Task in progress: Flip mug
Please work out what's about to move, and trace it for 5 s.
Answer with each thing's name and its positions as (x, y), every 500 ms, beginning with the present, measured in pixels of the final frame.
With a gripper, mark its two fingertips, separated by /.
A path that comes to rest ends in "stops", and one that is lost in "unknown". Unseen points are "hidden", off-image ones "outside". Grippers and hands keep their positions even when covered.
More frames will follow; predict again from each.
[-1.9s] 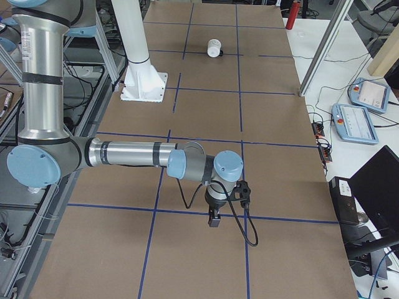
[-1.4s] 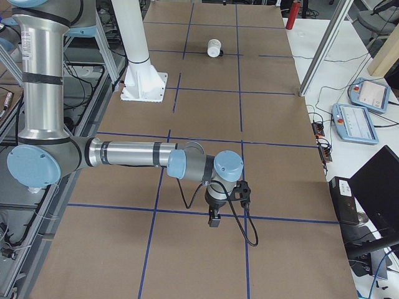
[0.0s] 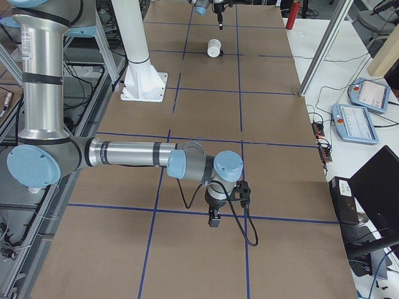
white mug: (214, 48) (214, 48) (214, 48) (214, 48) (214, 48) (215, 50) (216, 52) (214, 62) (212, 73) (210, 81) (210, 81)
right gripper: (221, 30)/(221, 27) (216, 34)/(216, 31) (214, 37)/(214, 35) (213, 41)/(213, 38) (211, 44)/(211, 42) (214, 48)/(214, 46) (218, 52)/(218, 49) (216, 64)/(216, 61) (215, 76)/(214, 74) (214, 85)/(212, 82) (215, 83)/(213, 80)

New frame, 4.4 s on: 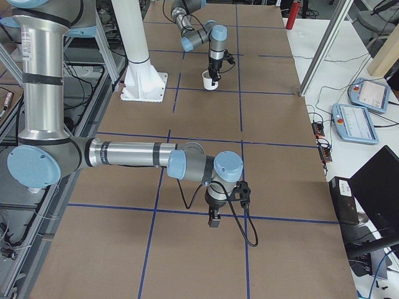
right gripper: (214, 85)/(212, 83) (215, 83)/(213, 81) (215, 81)/(214, 78) (217, 74)/(216, 71) (223, 56)/(221, 54) outside outside outside outside outside outside

